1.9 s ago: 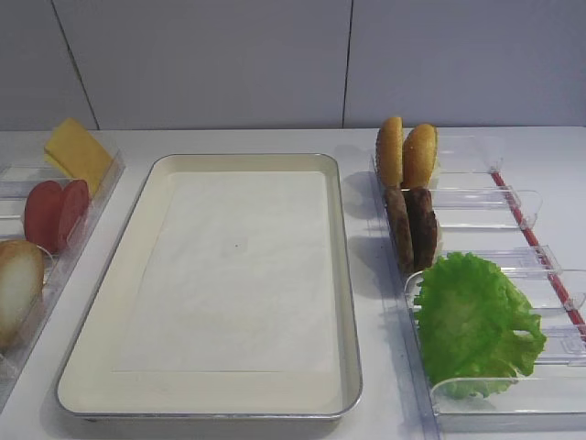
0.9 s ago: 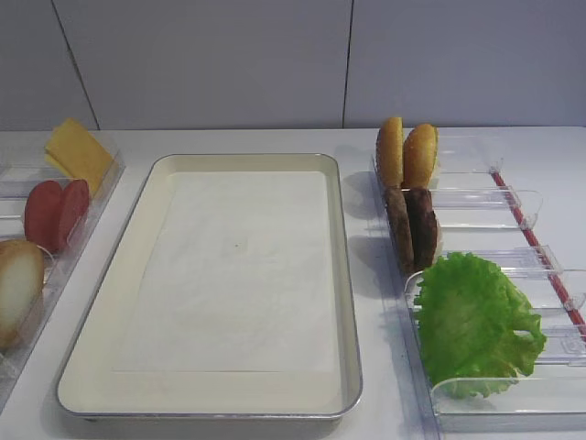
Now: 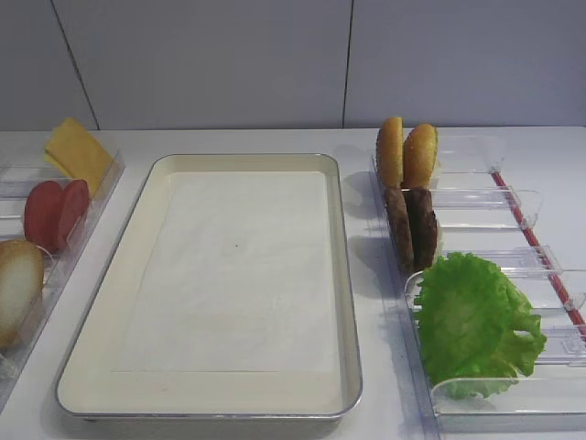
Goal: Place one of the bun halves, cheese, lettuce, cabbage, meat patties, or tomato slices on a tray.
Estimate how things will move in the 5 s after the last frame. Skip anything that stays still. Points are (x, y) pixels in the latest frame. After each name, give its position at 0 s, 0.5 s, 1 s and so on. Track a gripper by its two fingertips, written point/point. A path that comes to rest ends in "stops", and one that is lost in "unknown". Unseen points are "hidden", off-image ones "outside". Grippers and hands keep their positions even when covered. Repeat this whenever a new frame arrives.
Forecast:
robot's left gripper: outside outside outside outside/(16, 263) outside/(31, 264) outside/(32, 241) outside/(34, 249) outside/(38, 253) outside/(40, 256) outside/(37, 262) (0, 272)/(34, 272)

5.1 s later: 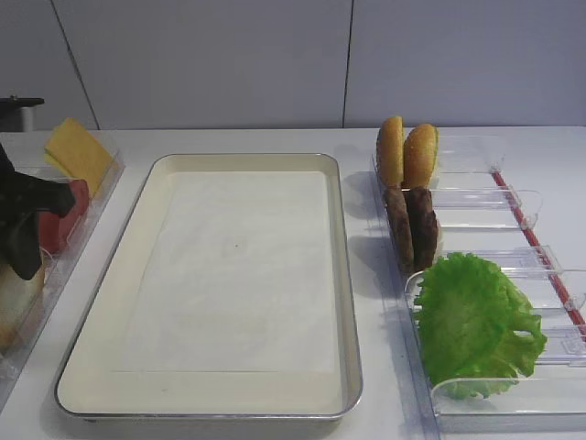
bun half with pale cut face: (16, 293) (20, 292) (84, 275) (148, 259) (211, 243) (226, 274) (233, 281) (227, 288) (221, 295) (219, 300) (219, 301)
robot's left gripper: outside/(28, 272) (3, 270)/(18, 271) outside/(13, 235) (84, 214)/(97, 209) (196, 228)/(203, 222) (216, 260)/(222, 254) (219, 267)/(226, 261) (211, 278)/(225, 265) (183, 273)/(209, 255) (165, 274)/(196, 263) (33, 208)/(72, 209)

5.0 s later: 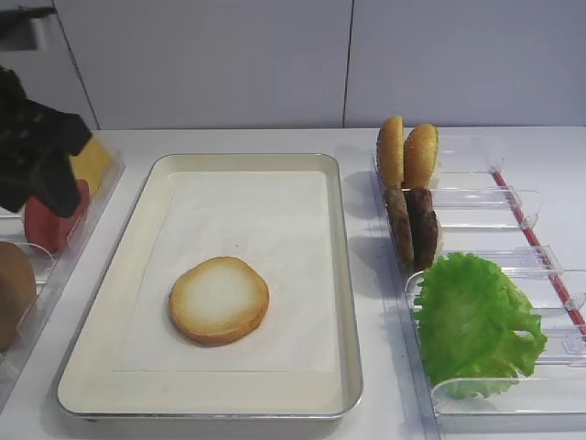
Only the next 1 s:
robot's left gripper: (33, 208)/(72, 209) outside outside

